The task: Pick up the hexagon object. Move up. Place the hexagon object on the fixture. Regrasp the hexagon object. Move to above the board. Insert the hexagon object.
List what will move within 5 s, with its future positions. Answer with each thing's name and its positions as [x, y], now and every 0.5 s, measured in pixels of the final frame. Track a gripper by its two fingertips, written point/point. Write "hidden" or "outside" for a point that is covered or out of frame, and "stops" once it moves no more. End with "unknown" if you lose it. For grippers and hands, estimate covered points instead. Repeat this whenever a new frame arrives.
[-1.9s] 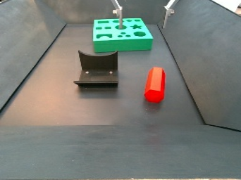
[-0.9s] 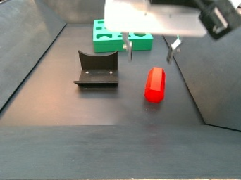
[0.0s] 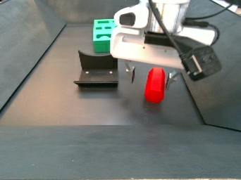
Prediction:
red hexagonal peg: [155, 85] [155, 85] [155, 85] [156, 86] [157, 84] [159, 77] [161, 65] [164, 52] [161, 33] [157, 15] [142, 7]
gripper: [133, 82]/[164, 88] [138, 91]/[167, 98] [145, 94]/[162, 98] [148, 94]/[161, 97] [148, 94]/[161, 97] [149, 85]/[163, 89] [150, 75]/[165, 79] [153, 62]/[169, 65] [157, 43]/[175, 46] [147, 27]/[164, 28] [133, 16]/[147, 16]

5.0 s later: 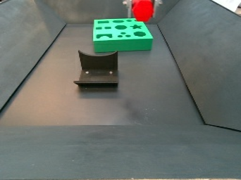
red hexagonal peg: [142, 7] [128, 5] [118, 8] [110, 12] [101, 14] [96, 18] hidden [96, 61] stops
gripper: [133, 16]/[147, 16] [120, 12]/[134, 12] [110, 16]/[124, 16] [103, 23]/[118, 23] [93, 23]/[109, 22] [90, 31]/[105, 31] [92, 53]/[105, 53] [92, 71]/[104, 71] [84, 73]/[111, 72] [80, 57]/[109, 57] [77, 39]/[108, 38]

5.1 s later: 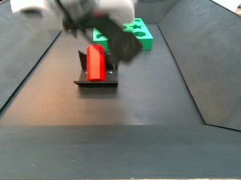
red hexagonal peg: [96, 63] [96, 63] [96, 63] [96, 63] [96, 63] [96, 63] [96, 63] [96, 63] [96, 63] [97, 62] [94, 44]
gripper: [77, 36]/[108, 34] [79, 6]/[110, 3] [79, 8]/[110, 4] [79, 9]/[110, 4] [79, 7]/[112, 4] [79, 5]/[112, 4] [79, 9]/[113, 6] [83, 34]/[114, 32] [85, 53]/[113, 51] [93, 60]/[105, 60] [89, 44]/[102, 43]

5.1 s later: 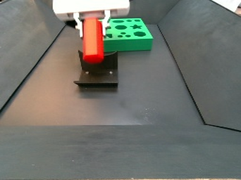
red hexagonal peg: [93, 40] [90, 18] [87, 4] hidden hidden hidden hidden hidden hidden [129, 2] [131, 6]
gripper: [88, 39]/[101, 39] [84, 16]/[99, 14] outside outside outside outside outside outside outside outside outside

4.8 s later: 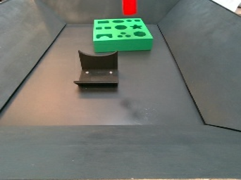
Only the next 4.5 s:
red hexagonal peg: [130, 3] [133, 11] [135, 15] [138, 18] [140, 20] [140, 20] [140, 20] [140, 21] [141, 22] [142, 24]
gripper: outside [127, 4]/[137, 5] [130, 9]/[139, 10] [133, 13]/[142, 13] [135, 15]/[144, 16] [135, 16]/[145, 16] [136, 16]/[145, 16] [135, 14]/[144, 15] [136, 16]/[146, 17] [137, 21]/[146, 22]

